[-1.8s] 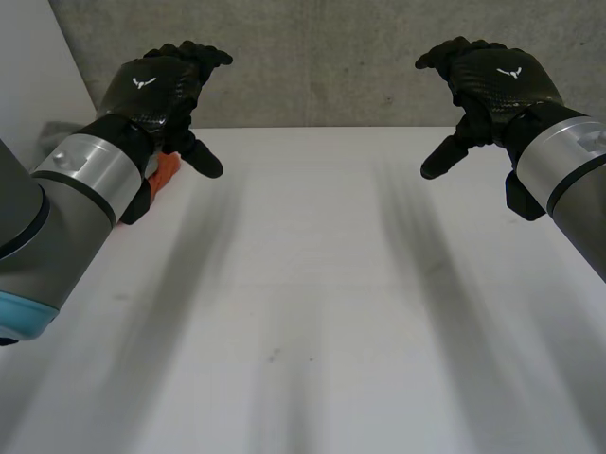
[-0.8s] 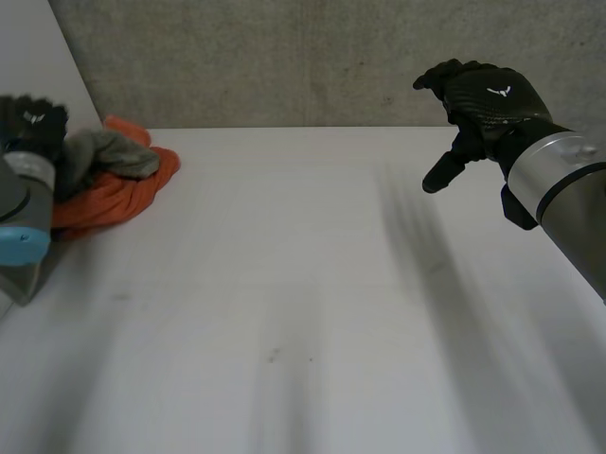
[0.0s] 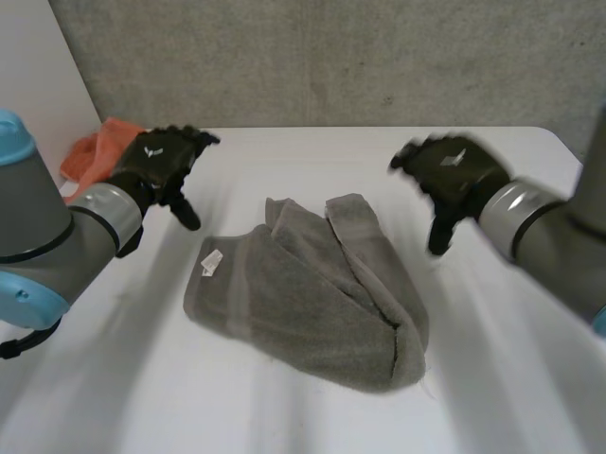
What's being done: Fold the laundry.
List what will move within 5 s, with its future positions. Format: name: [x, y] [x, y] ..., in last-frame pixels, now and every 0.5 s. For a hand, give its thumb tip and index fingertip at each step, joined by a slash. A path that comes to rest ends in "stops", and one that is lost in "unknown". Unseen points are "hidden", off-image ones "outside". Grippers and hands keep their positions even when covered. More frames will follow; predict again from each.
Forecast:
gray towel: [315, 294] [315, 294] [303, 270] [283, 230] [268, 216] [254, 208] [240, 200] [218, 193] [194, 186] [239, 219] [302, 263]
left hand: [195, 226]/[217, 141] [236, 249]/[253, 201] [227, 212]/[241, 180] [186, 134]/[196, 105] [167, 87]/[179, 66] [154, 47]/[169, 36] [140, 8]/[158, 6] [135, 0]/[156, 0] [133, 0]/[156, 0] [157, 83]/[177, 67] [187, 186]/[203, 151]
right hand: [436, 251]/[392, 166] [419, 328]/[373, 248] [395, 307]/[360, 247] [368, 221]/[350, 191] [367, 179]/[354, 157] [372, 148]/[362, 129] [378, 117]/[369, 100] [337, 172]/[328, 153] [286, 249]/[276, 227] [338, 274]/[313, 231] [415, 286]/[372, 217]

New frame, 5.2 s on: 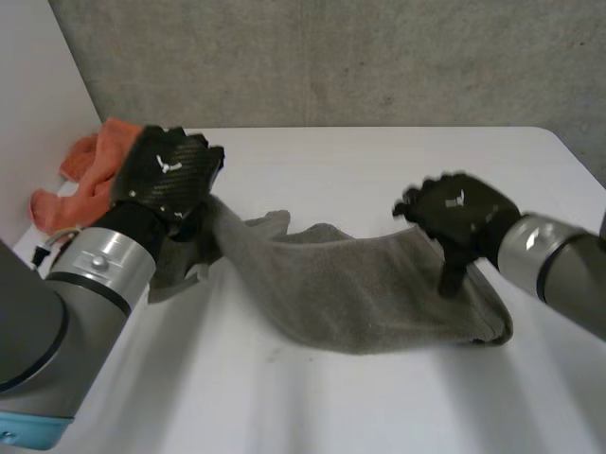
gray towel: [327, 280] [293, 260] [260, 240] [272, 238] [315, 248] [341, 254] [345, 253] [335, 236] [312, 193] [308, 282] [308, 283]
left hand: [199, 227]/[214, 184] [177, 158]/[198, 115] [155, 89]/[182, 47] [171, 108]/[196, 67] [211, 185]/[230, 148] [228, 236]/[245, 199] [221, 242]/[241, 203] [199, 203]/[218, 165] [148, 101]/[163, 63] [196, 219]/[211, 187] [191, 228]/[208, 195]
right hand: [446, 291]/[396, 212] [385, 288]/[347, 232] [324, 285]/[299, 252] [334, 276]/[313, 251] [392, 264]/[368, 237] [441, 285]/[412, 224] [460, 292]/[432, 229] [474, 251]/[450, 206] [548, 121]/[531, 93] [485, 264]/[466, 244] [482, 286]/[452, 238]

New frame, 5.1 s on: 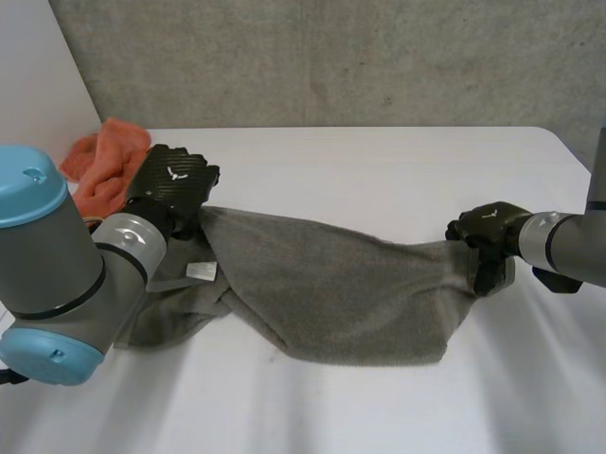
gray towel: [308, 284] [308, 118] [312, 118] [326, 238] [326, 240] [326, 247] [336, 269] [344, 276] [339, 262] stops
left hand: [190, 230]/[207, 197] [139, 66]/[153, 56] [144, 109]/[159, 95] [181, 283]/[195, 247] [162, 299]/[173, 263] [142, 302]/[155, 274] [118, 303]/[142, 269] [172, 231]/[187, 206] [190, 211]/[206, 161] [172, 256]/[186, 169] [174, 263]/[189, 177]
right hand: [481, 290]/[450, 236] [543, 83]/[524, 68] [547, 109]/[531, 98] [508, 274]/[490, 250] [515, 282]/[500, 259] [526, 300]/[507, 276] [568, 335]/[538, 310] [538, 257]/[507, 219] [515, 232]/[493, 169] [527, 297]/[500, 238] [524, 301]/[505, 273]

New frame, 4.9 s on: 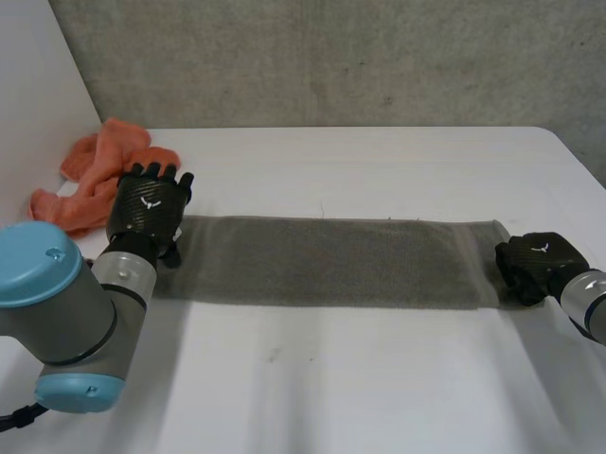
gray towel: [339, 262] [339, 262] [339, 262] [359, 264] [433, 272] [394, 273] [364, 278] [349, 280] [344, 282] stops
left hand: [174, 263]/[189, 177] [173, 263]/[188, 176] [172, 263]/[187, 175] [172, 264]/[187, 177] [171, 259]/[186, 170] [184, 246]/[201, 154] [213, 243]/[235, 150] [222, 236]/[244, 141] [264, 235]/[286, 139] [296, 328]/[312, 248] [294, 246]/[324, 149]
right hand: [524, 299]/[505, 274] [527, 308]/[506, 267] [525, 313]/[505, 267] [536, 299]/[526, 271] [568, 265]/[559, 233] [430, 233]/[394, 176] [377, 279]/[339, 210] [331, 301]/[295, 254] [376, 276]/[345, 193] [367, 314]/[348, 245] [420, 279]/[406, 201]

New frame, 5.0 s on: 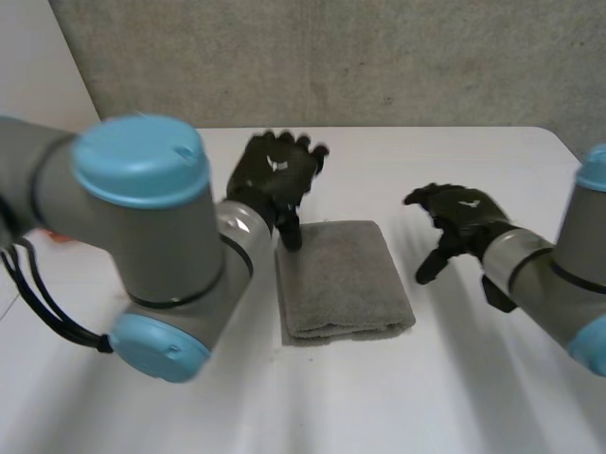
gray towel: [342, 283] [342, 283] [339, 281] [363, 258] [492, 212] [560, 205] [567, 206] stops
orange towel: [108, 184] [108, 184] [108, 184] [108, 184] [108, 184] [108, 184] [108, 184] [109, 183] [110, 182] [171, 224] [246, 278]
left hand: [294, 246]/[324, 149] [309, 235]/[350, 131] [312, 238]/[354, 135] [310, 244]/[352, 145] [309, 257]/[348, 163] [302, 261]/[338, 171] [287, 249]/[321, 155] [204, 234]/[230, 164] [103, 219]/[120, 180] [116, 240]/[139, 197] [157, 271]/[190, 214]
right hand: [420, 279]/[406, 201] [393, 326]/[383, 253] [376, 315]/[372, 262] [410, 253]/[396, 216] [542, 219]/[539, 179] outside outside outside [415, 277]/[374, 194] [407, 309]/[361, 225] [398, 350]/[345, 263]

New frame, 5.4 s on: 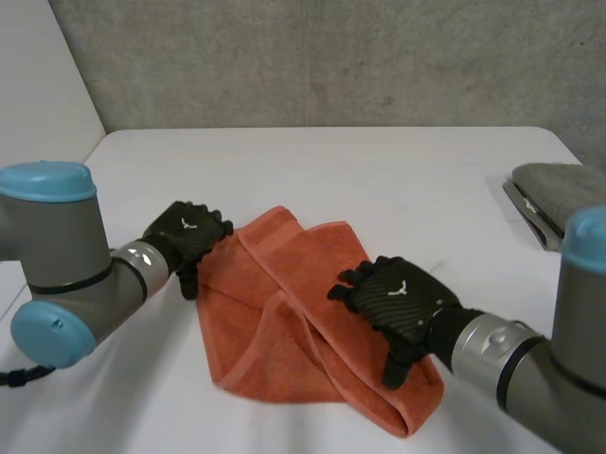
orange towel: [307, 321] [307, 321] [308, 318] [289, 293] [245, 262] [258, 248] [287, 237] [315, 227] [320, 238] [325, 250] [329, 259]
left hand: [190, 295]/[230, 227] [242, 317]/[272, 265] [274, 315]/[297, 275] [182, 294]/[205, 250] [92, 225]/[110, 183] [99, 174]/[114, 135] [129, 131]/[141, 95] [158, 88]/[169, 55] [139, 123]/[150, 93] [120, 158]/[131, 131] [104, 186]/[116, 161]
right hand: [391, 382]/[331, 294] [421, 380]/[368, 294] [435, 353]/[382, 271] [377, 306]/[308, 246] [330, 230]/[298, 198] [345, 260]/[327, 214] [375, 319]/[361, 248] [404, 377]/[396, 282] [469, 327]/[456, 257] [533, 277]/[516, 233] [585, 236]/[563, 213]

